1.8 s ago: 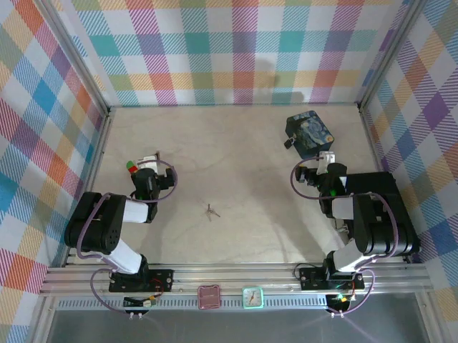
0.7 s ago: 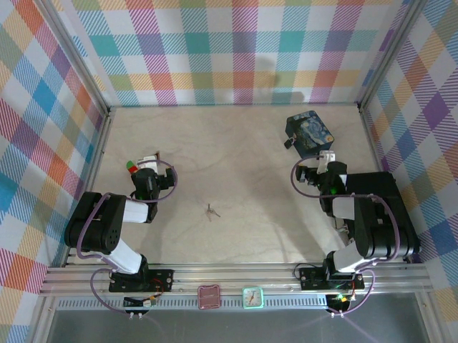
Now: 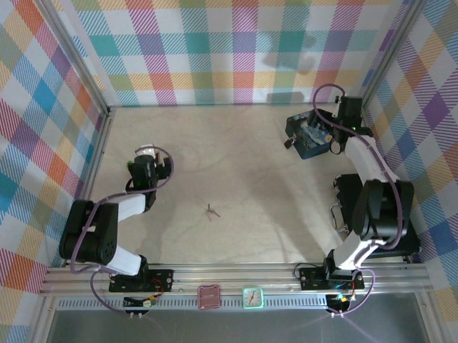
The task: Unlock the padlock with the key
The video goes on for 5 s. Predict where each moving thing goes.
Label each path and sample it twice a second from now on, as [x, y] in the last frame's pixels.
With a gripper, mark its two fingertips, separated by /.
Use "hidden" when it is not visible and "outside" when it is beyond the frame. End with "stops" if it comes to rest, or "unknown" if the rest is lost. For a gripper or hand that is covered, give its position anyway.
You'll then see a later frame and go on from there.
blue Starry Night tin box: [309, 134] [306, 133] [290, 136] [256, 146] [221, 157] [208, 161] stops
small metal padlock: [289, 142] [288, 142] [277, 148] [250, 162] [223, 175] [213, 181] hidden hidden hidden hidden hidden
bunch of small keys: [211, 212] [211, 212] [211, 212] [211, 212] [211, 212] [211, 212] [211, 212] [213, 213] [218, 214] [221, 215] [223, 215]
robot's left gripper: [140, 162]/[164, 158] [153, 147]/[175, 139] [167, 157]/[186, 146] [168, 164]/[186, 153] [156, 170]/[174, 156] [150, 175]/[163, 158] [152, 175]/[164, 158] [151, 175]/[163, 157] [151, 177]/[163, 159] [150, 181]/[162, 163] [148, 181]/[160, 163]
robot's right gripper: [314, 117]/[337, 125] [303, 123]/[325, 128] [277, 126]/[298, 121] [227, 149]/[239, 136] [203, 163]/[211, 147] [211, 167]/[223, 155] [205, 210]/[216, 203] [203, 206]/[213, 200] [213, 209]/[222, 204] [215, 213]/[225, 208] [220, 213]/[228, 210]

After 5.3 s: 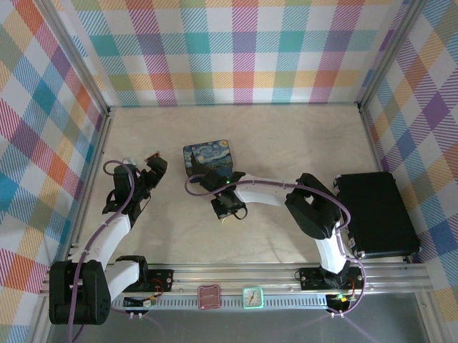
bunch of small keys: [225, 216] [239, 200] [239, 191] [235, 183] [233, 179] [231, 169] [236, 167] [236, 167] [233, 166] stops
robot's left gripper: [151, 180]/[163, 162] [171, 175]/[181, 160] [210, 175]/[217, 165] [225, 169]/[230, 164] [233, 168]/[234, 168] [230, 155]/[231, 155] [238, 152]/[238, 153] [236, 154]/[237, 154] [233, 152]/[233, 152] stops
robot's right gripper: [227, 211]/[227, 210] [241, 199]/[242, 199] [239, 184]/[240, 184] [235, 177]/[236, 177] [234, 175]/[235, 174] [243, 163]/[251, 159] [237, 164]/[240, 161] [235, 163]/[236, 161] [233, 161]/[234, 159] stops

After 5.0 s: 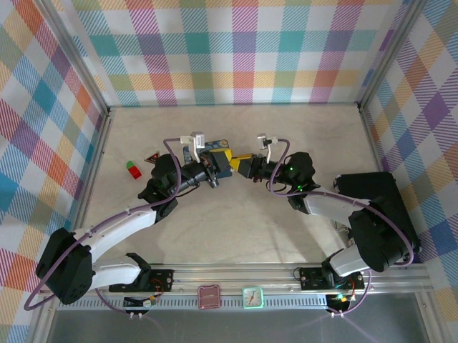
bunch of small keys: [231, 166] [232, 165] [232, 165] [233, 166] [233, 166] [232, 166] [231, 165] [230, 164] [248, 181] [253, 184] [254, 183]
robot's left gripper: [231, 151]/[231, 151] [226, 149]/[231, 151] [224, 152]/[233, 156] [233, 155]/[233, 156] [232, 152]/[232, 153] [231, 150]/[232, 150] [231, 150]/[231, 150] [210, 148]/[224, 149] [200, 177]/[213, 173] [208, 185]/[220, 182] [213, 177]/[218, 176]
robot's right gripper: [231, 162]/[231, 160] [230, 162]/[230, 162] [234, 160]/[234, 160] [235, 164]/[235, 164] [237, 164]/[238, 160] [234, 162]/[235, 159] [233, 161]/[233, 161] [235, 162]/[235, 162] [252, 181]/[252, 181] stops

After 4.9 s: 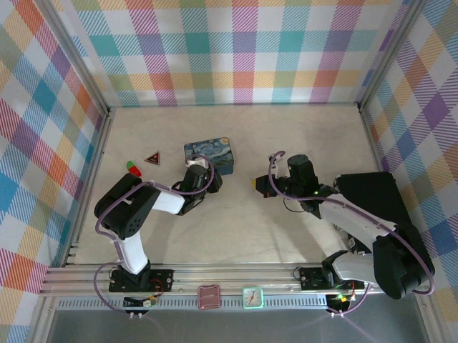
blue Starry Night tin box: [209, 157] [208, 156] [216, 155] [223, 154] [225, 154] [226, 154] [227, 154] [229, 155] [232, 156] [237, 158] [242, 160]
small metal padlock: hidden hidden [228, 174] [233, 169] [233, 169] [233, 168] [232, 167] [231, 166] [232, 166] [235, 168] [238, 167]
bunch of small keys: [253, 183] [258, 182] [254, 190] [243, 189] [240, 186] [240, 183] [239, 182] [236, 179] [237, 178] [239, 179] [241, 179]
robot's left gripper: [212, 178]/[219, 177] [220, 176]/[222, 175] [230, 174]/[231, 172] [234, 170]/[235, 168] [235, 169]/[236, 168] [235, 170]/[236, 168] [234, 169]/[235, 168] [233, 165]/[234, 164] [235, 165]/[236, 164] [239, 169]/[240, 168] [243, 169]/[244, 168]
robot's right gripper: [254, 182]/[254, 182] [259, 182]/[259, 182] [255, 188]/[255, 188] [245, 189]/[245, 189] [243, 185]/[243, 185] [242, 182]/[242, 182] [240, 181]/[240, 181] [238, 177]/[238, 177] [240, 175]/[240, 175] [243, 175]/[243, 175] [245, 176]/[245, 176]

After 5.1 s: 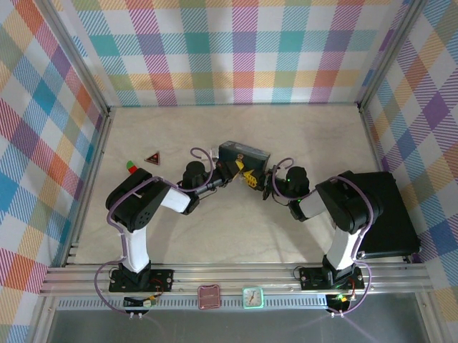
blue Starry Night tin box: [243, 161] [242, 148] [241, 153] [243, 158] [245, 160] [245, 161] [246, 161] [246, 161] [247, 158] [248, 156] [250, 153]
small metal padlock: [238, 166] [238, 157] [235, 164] [236, 170] [235, 174] hidden hidden hidden hidden hidden hidden
bunch of small keys: [242, 179] [243, 169] [240, 176] [243, 181] [242, 184] hidden hidden hidden hidden hidden hidden
robot's left gripper: [243, 167]/[244, 166] [242, 158]/[243, 157] [239, 165]/[240, 164] [239, 171]/[240, 170] [238, 176]/[239, 175] [235, 182]/[244, 178] [220, 170]/[233, 163] [192, 166]/[202, 156] [193, 172]/[203, 161] [190, 170]/[201, 160] [187, 170]/[198, 159]
robot's right gripper: [245, 175]/[245, 175] [244, 166]/[244, 166] [244, 172]/[243, 173] [251, 176]/[253, 183] [260, 176]/[266, 181] [263, 177]/[271, 182] [255, 188]/[267, 188] [225, 188]/[243, 180] [233, 187]/[245, 178] [239, 182]/[246, 177] [244, 178]/[247, 176]

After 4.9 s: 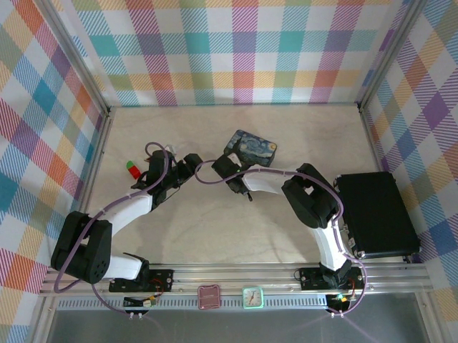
blue Starry Night tin box: [250, 153] [249, 154] [247, 156] [247, 155] [246, 154] [243, 155] [239, 155] stops
robot's left gripper: [188, 170]/[199, 160] [190, 167]/[201, 157] [208, 150]/[218, 142] [223, 156]/[229, 152] [212, 157]/[224, 149] [217, 167]/[222, 161] [227, 170]/[230, 166] [229, 168]/[230, 166] stops
robot's right gripper: [244, 178]/[247, 176] [243, 179]/[245, 177] [240, 181]/[242, 179] [240, 180]/[242, 178] [237, 175]/[239, 174] [235, 178]/[236, 177] [233, 180]/[235, 178] [233, 179]/[235, 178] [231, 181]/[237, 177] [249, 163]/[267, 162] [250, 154]/[268, 158]

